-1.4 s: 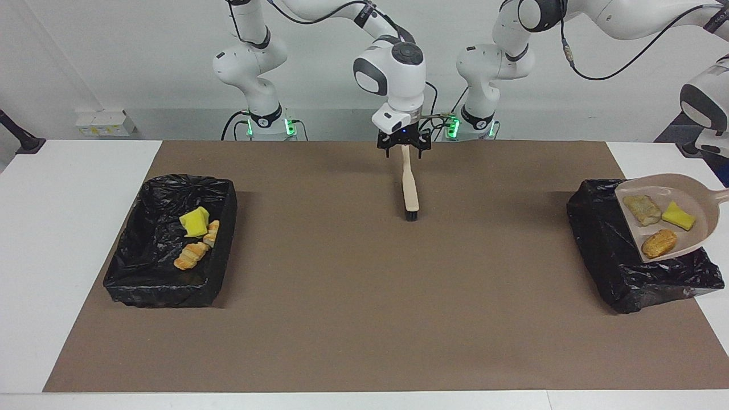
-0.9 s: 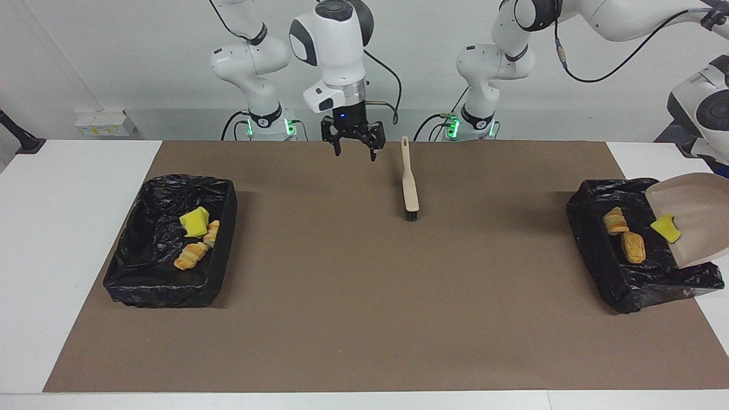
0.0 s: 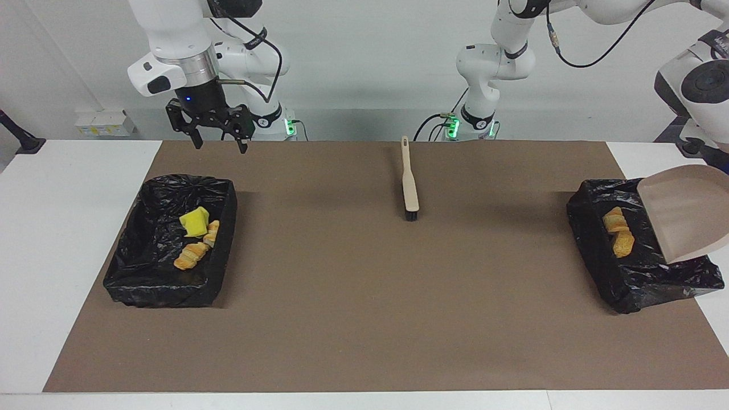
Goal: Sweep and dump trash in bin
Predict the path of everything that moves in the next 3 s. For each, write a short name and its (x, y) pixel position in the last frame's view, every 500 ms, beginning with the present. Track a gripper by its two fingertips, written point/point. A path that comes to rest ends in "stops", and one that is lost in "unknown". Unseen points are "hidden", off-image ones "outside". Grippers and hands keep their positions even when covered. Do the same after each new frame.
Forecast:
beige dustpan: (690, 211) (598, 223) (507, 249) (445, 279) (424, 282) stops
robot's left gripper: outside (663, 179)/(673, 189) (544, 195)/(555, 201) (449, 225)/(460, 227) (419, 233)/(436, 234) (464, 229)/(499, 227) (542, 208)/(580, 206)
robot's right gripper: (202, 147)/(243, 151) (196, 136)/(239, 138) (191, 134)/(234, 137) stops

